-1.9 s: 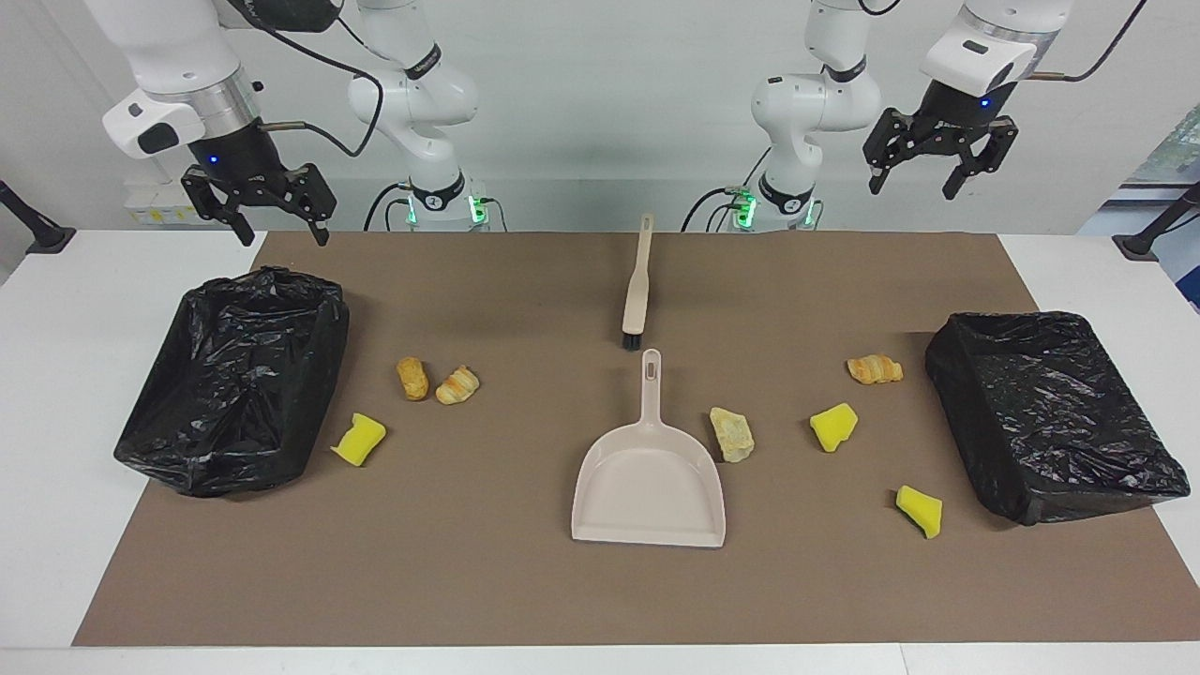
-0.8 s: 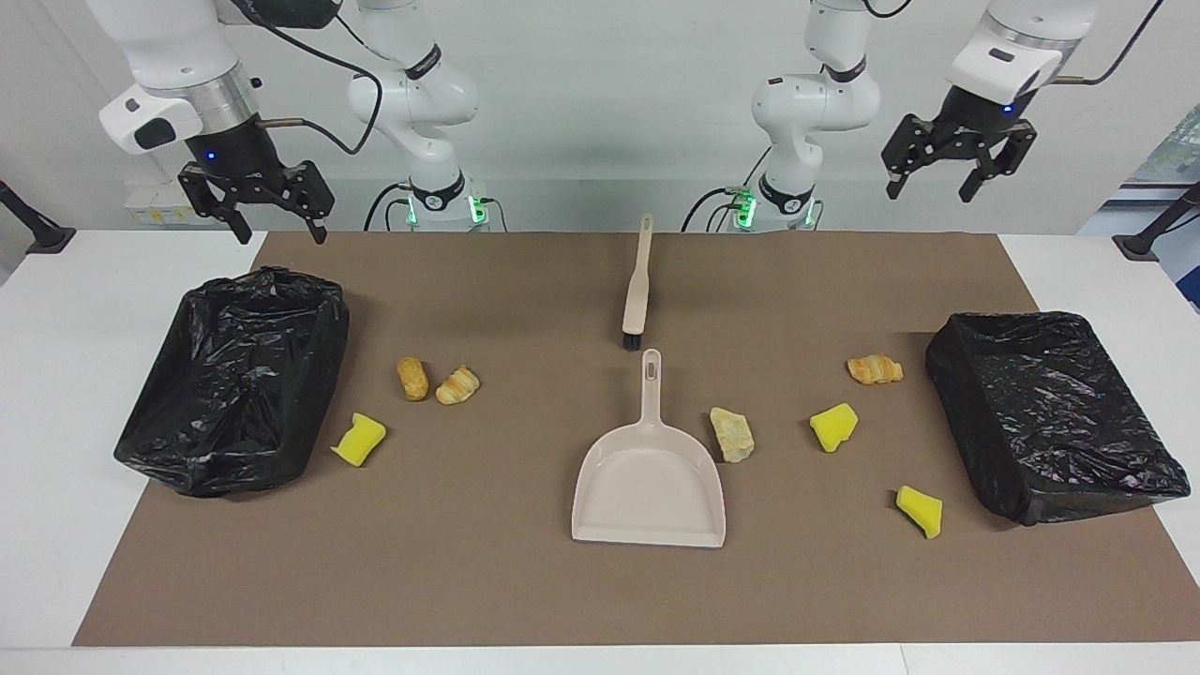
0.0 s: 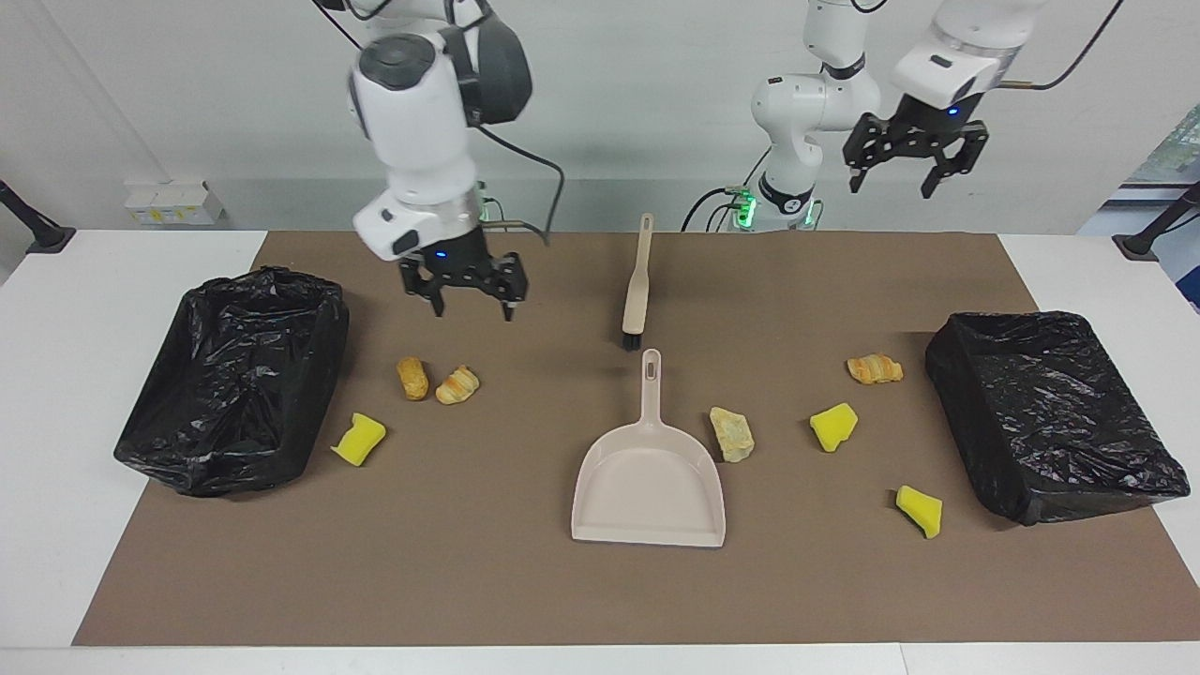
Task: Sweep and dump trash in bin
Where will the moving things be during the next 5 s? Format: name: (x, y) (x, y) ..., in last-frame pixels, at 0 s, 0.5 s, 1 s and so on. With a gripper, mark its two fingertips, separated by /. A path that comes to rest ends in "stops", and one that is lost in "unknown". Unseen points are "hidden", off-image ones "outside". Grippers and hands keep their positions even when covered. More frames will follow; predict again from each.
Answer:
beige dustpan: (649, 472) (649, 472) (649, 472) (649, 472) (649, 472) (649, 472) (614, 461) (557, 443) (584, 422) (608, 393) (607, 387)
beige hand brush: (637, 287) (637, 287) hidden hidden hidden hidden hidden (799, 334) (875, 335) (892, 326) (883, 327)
robot's left gripper: (856, 189)/(922, 193) (759, 184)/(816, 196) (690, 193)/(738, 207) (640, 214)/(682, 229) (625, 236)/(664, 250) (639, 247)/(651, 251) (675, 246)/(687, 250) (774, 275)/(789, 276) (843, 286)/(857, 282) (852, 286)/(864, 280) (821, 288)/(834, 284)
robot's right gripper: (441, 312)/(504, 316) (515, 344)/(574, 348) (574, 368)/(627, 373) (603, 383)/(655, 389) (630, 377)/(680, 379) (641, 386)/(658, 386) (574, 387)/(593, 386) (502, 357)/(519, 351) (524, 344)/(540, 335) (519, 354)/(527, 340) (511, 368)/(515, 353)

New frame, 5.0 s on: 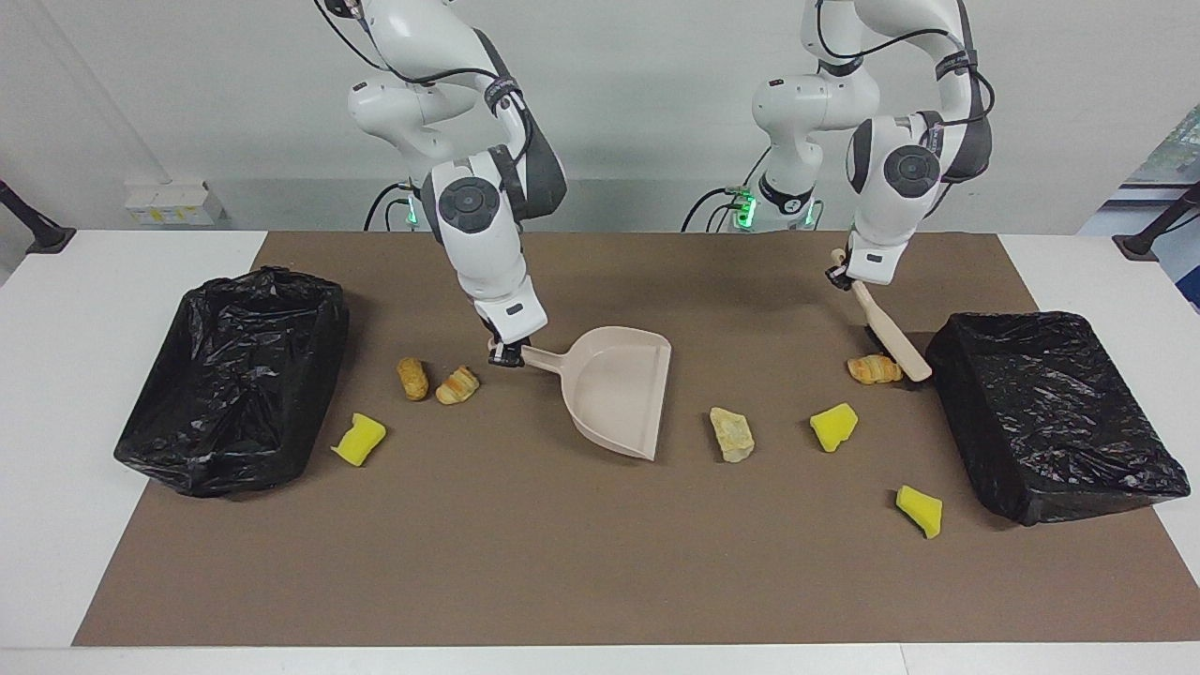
beige hand brush: (889, 326) (824, 337) (868, 383) (926, 456) (962, 513) (935, 503) (835, 438) (764, 385) (777, 347) (822, 335) (839, 341)
yellow sponge piece: (832, 426) (832, 426) (825, 427) (825, 427) (825, 427) (823, 426) (786, 391) (754, 359) (743, 346) stops
yellow sponge piece: (919, 510) (919, 510) (919, 510) (919, 510) (915, 507) (903, 498) (809, 431) (742, 383) (753, 375) (789, 363) (809, 354)
striped croissant piece: (874, 369) (800, 371) stops
large pale bread piece: (731, 435) (731, 435) (731, 435) (731, 435) (731, 435) (731, 435) (731, 435) (714, 423) (692, 407) stops
robot's left gripper: (827, 289)/(840, 283) (802, 287)/(817, 285) (858, 318)/(875, 319) (947, 421)/(967, 425) (967, 447)/(986, 451) (921, 422)/(938, 428) (837, 369)/(852, 374) (763, 324)/(777, 328) (769, 289)/(784, 288) (792, 281)/(805, 275) (814, 290)/(827, 284)

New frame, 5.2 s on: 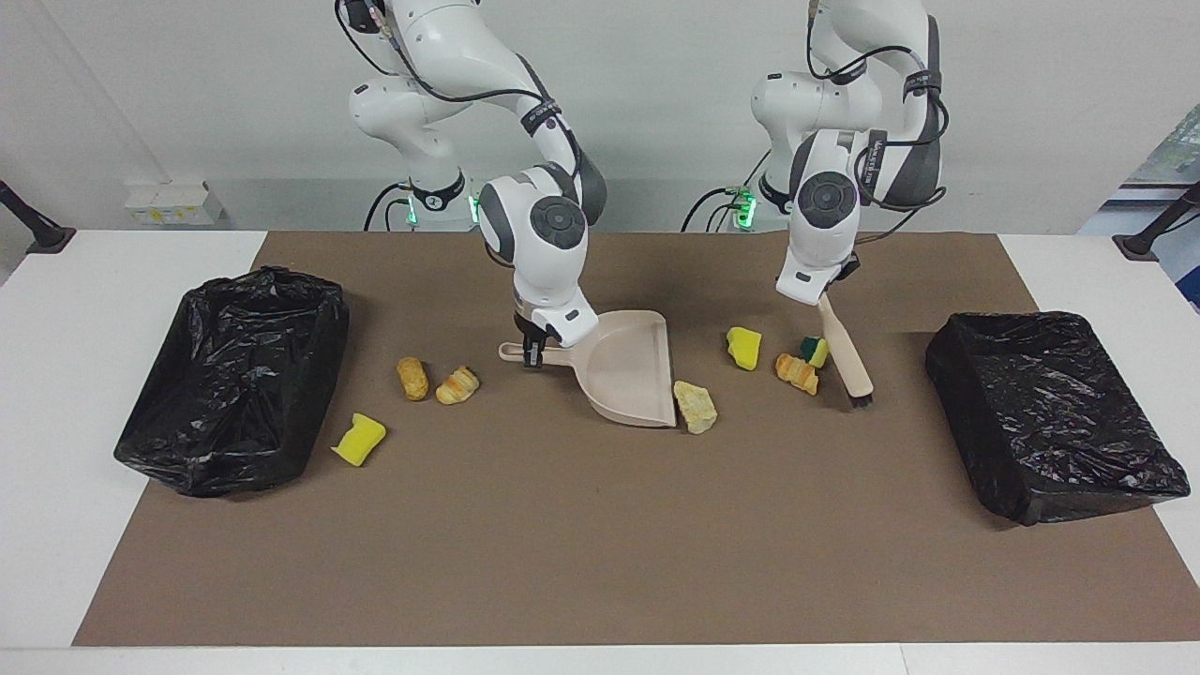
beige dustpan: (615, 366) (606, 355) (604, 353) (599, 356) (597, 359) (590, 362) (584, 364) (483, 358) (352, 354) (248, 350) (180, 349)
beige hand brush: (842, 345) (809, 352) (728, 345) (650, 324) (653, 317) (665, 315) (671, 312) (641, 257) (637, 261) stops
yellow sponge piece: (744, 347) (744, 347) (683, 331) (619, 315) (610, 324) (607, 332) (600, 332) (507, 322) (384, 315) (286, 311) (239, 316)
yellow sponge piece: (814, 352) (797, 352) (715, 349) (629, 335) (624, 349) (623, 358) (616, 358) (524, 351) (392, 345) (293, 343) (251, 352)
striped croissant piece: (797, 373) (788, 373) (704, 370) (616, 365) (595, 367) (588, 369) (582, 369) (485, 366) (352, 364) (249, 357) (202, 360)
large pale bread piece: (694, 407) (692, 407) (692, 407) (652, 393) (640, 390) (633, 394) (628, 395) (537, 388) (397, 388) (292, 384) (236, 396)
robot's left gripper: (807, 293)/(821, 288) (743, 304)/(756, 301) (659, 290)/(672, 290) (613, 266)/(627, 268) (627, 265)/(641, 263) (640, 259)/(654, 257) (654, 233)/(667, 231) (622, 217)/(634, 215) (620, 221)/(632, 220) (620, 229)/(641, 227) (629, 245)/(674, 244)
robot's right gripper: (531, 366)/(532, 352) (525, 348)/(526, 332) (524, 347)/(525, 332) (519, 348)/(520, 333) (514, 356)/(516, 341) (503, 359)/(505, 344) (452, 363)/(453, 348) (388, 363)/(391, 346) (244, 355)/(251, 337) (88, 335)/(97, 317) (43, 321)/(56, 304)

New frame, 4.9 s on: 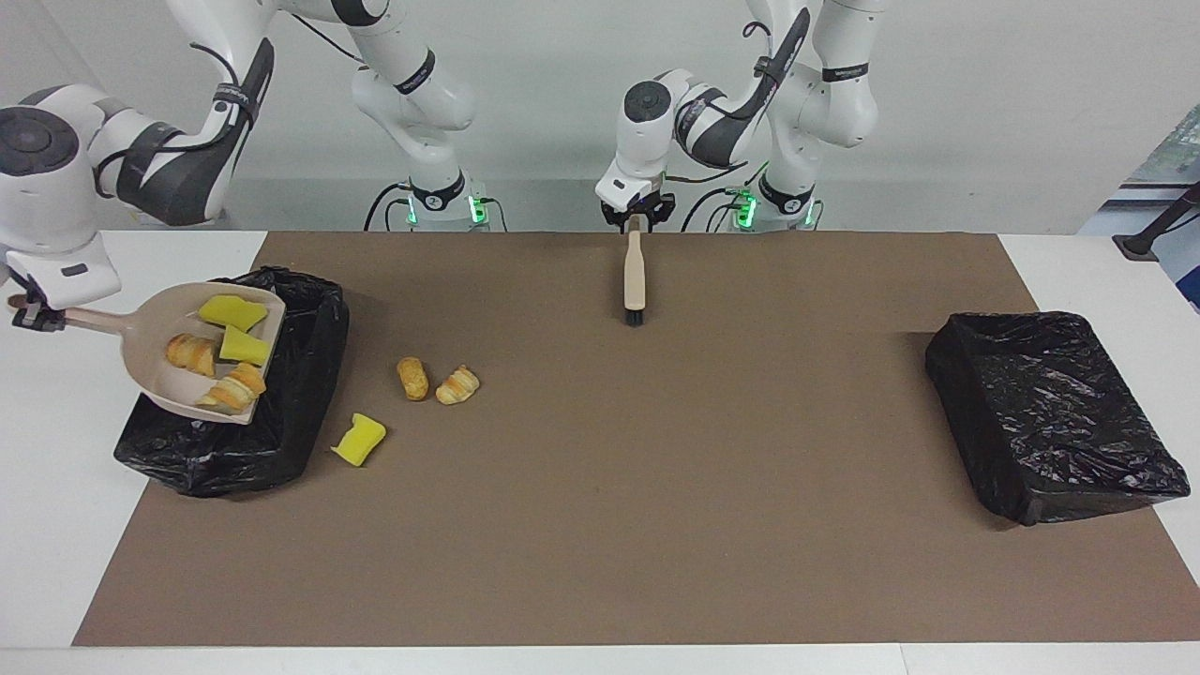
beige dustpan: (189, 349) (151, 349) (176, 344) (313, 364) (425, 380) (536, 392) (603, 405) (635, 414) (654, 415) stops
yellow sponge piece: (233, 311) (258, 331) hidden hidden (253, 337) stops
yellow sponge piece: (244, 347) (273, 367) (271, 365) hidden (270, 364) stops
striped croissant piece: (191, 354) (237, 376) hidden hidden (238, 381) stops
large pale bread piece: (234, 388) (242, 419) stops
robot's left gripper: (621, 238)/(662, 238) (705, 280)/(757, 280) (813, 282)/(876, 287) (865, 234)/(935, 239) (866, 234)/(936, 240) (887, 231)/(957, 237) (895, 214)/(966, 221) (902, 206)/(973, 212) (906, 204)/(977, 209) (903, 200)/(974, 206) (872, 187)/(941, 195)
robot's right gripper: (41, 319)/(53, 302) (20, 298)/(35, 280) (55, 293)/(69, 276) (204, 319)/(218, 303) (351, 308)/(368, 297) (507, 304)/(526, 300) (599, 316)/(616, 316) (632, 332)/(649, 332) (639, 327)/(656, 326) (621, 323)/(662, 318) (598, 270)/(648, 268)

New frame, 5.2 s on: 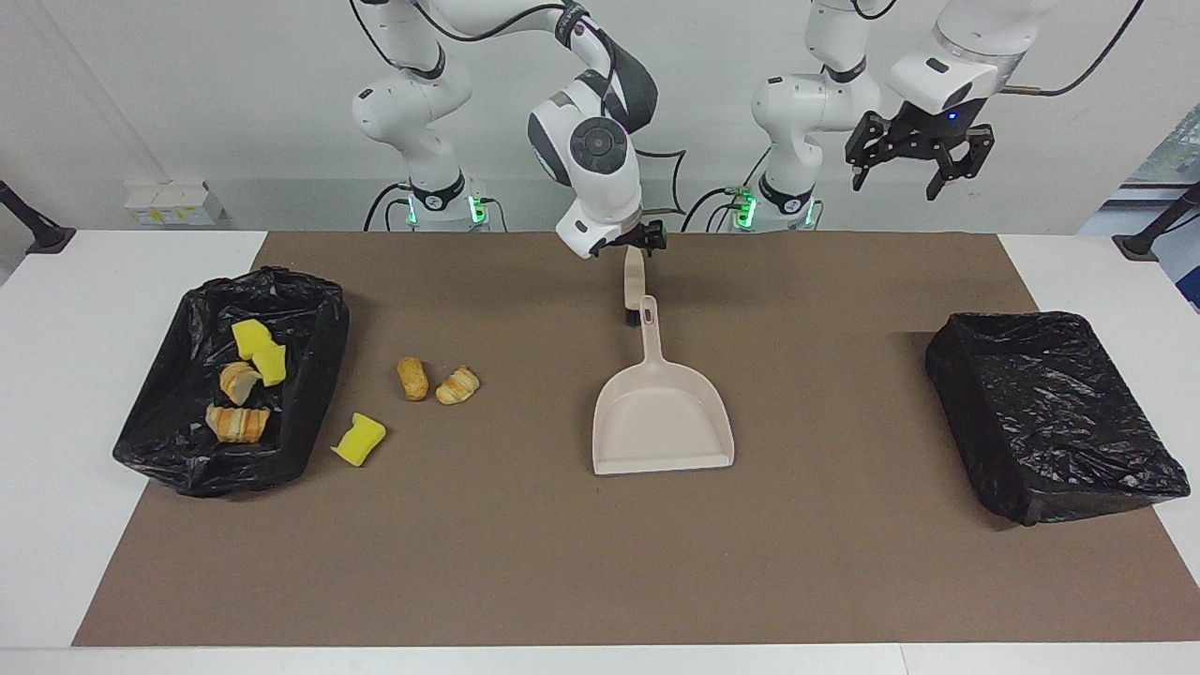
beige dustpan: (660, 409) (660, 409) (660, 409) (660, 409) (659, 411) (654, 412) (644, 399) (636, 388) (626, 375) (621, 366) (622, 362)
beige hand brush: (634, 266) (634, 266) (634, 266) (624, 267) (587, 282) (523, 309) (456, 339) (412, 360) (391, 381) (438, 374) (401, 378)
yellow sponge piece: (358, 439) (358, 439) (358, 439) (358, 439) (358, 439) (358, 439) (358, 439) (358, 439) (358, 437) (417, 428) (440, 427)
golden brown nugget: (413, 377) (413, 377) (413, 377) (413, 377) (413, 377) (413, 377) (413, 377) (413, 377) (413, 377) (459, 370) (454, 371)
small striped bread roll: (457, 384) (457, 384) (457, 384) (457, 384) (457, 384) (457, 384) (457, 384) (457, 384) (457, 384) (486, 379) (487, 379)
robot's left gripper: (859, 186)/(927, 195) (760, 239)/(822, 245) (674, 281)/(728, 285) (627, 327)/(675, 330) (634, 332)/(662, 334) (659, 333)/(676, 336) (692, 322)/(706, 332) stops
robot's right gripper: (600, 253)/(649, 253) (600, 223)/(644, 226) (604, 227)/(644, 229) (617, 232)/(629, 232) (589, 245)/(601, 245) (521, 269)/(534, 271) (444, 297)/(458, 300) (363, 329)/(378, 332) (363, 336)/(378, 338) (429, 320)/(443, 320) (396, 321)/(412, 320)

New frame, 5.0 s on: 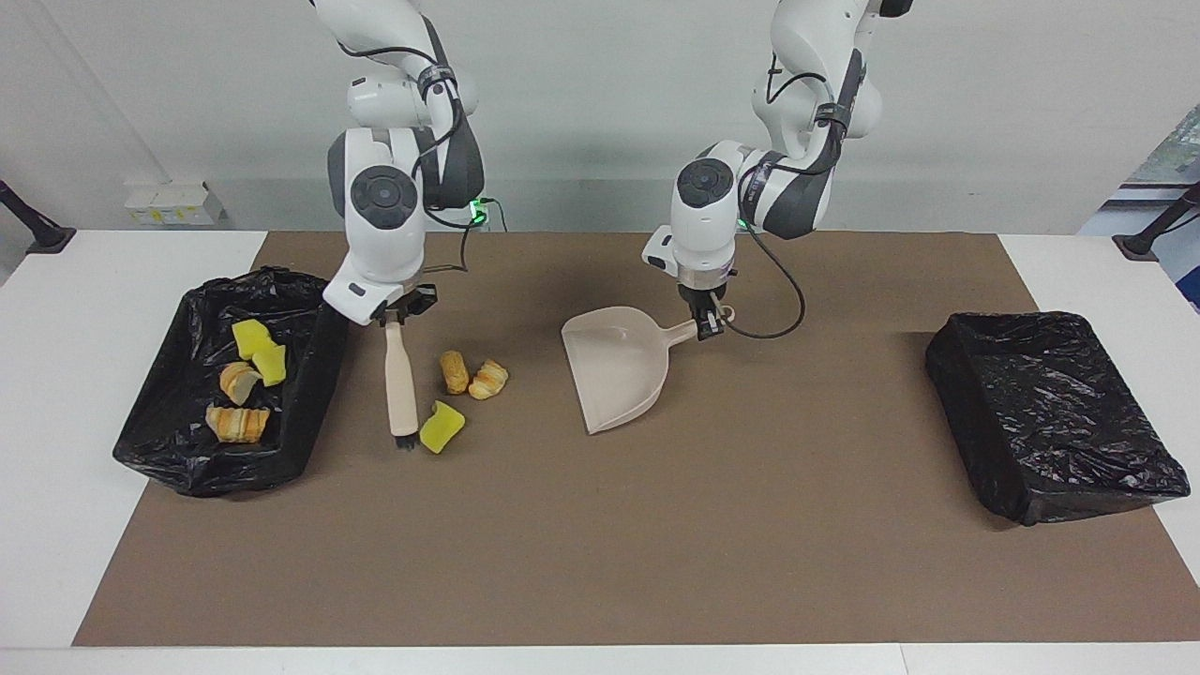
beige hand brush: (399, 379) (400, 390) (457, 385) (517, 369) (567, 349) (517, 347) (463, 345) (512, 349) (565, 352) (571, 351) (549, 352)
yellow sponge piece: (441, 427) (452, 423) (495, 410) (553, 393) (606, 379) (556, 384) (493, 381) (542, 390) (591, 396) (606, 393) (600, 386)
golden brown nugget: (454, 371) (454, 371) (477, 365) (538, 350) (598, 334) (594, 342) (591, 347) (591, 347) (593, 348) (592, 351) (583, 351)
small striped bread roll: (487, 379) (487, 379) (509, 372) (566, 357) (624, 345) (624, 349) stops
robot's right gripper: (392, 322)/(408, 320) (379, 340)/(394, 338) (451, 335)/(465, 332) (515, 319)/(529, 316) (559, 301)/(571, 297) (475, 295)/(488, 291) (450, 294)/(463, 290) (528, 297)/(541, 294) (589, 299)/(602, 299) (534, 306)/(547, 303) (506, 318)/(517, 310)

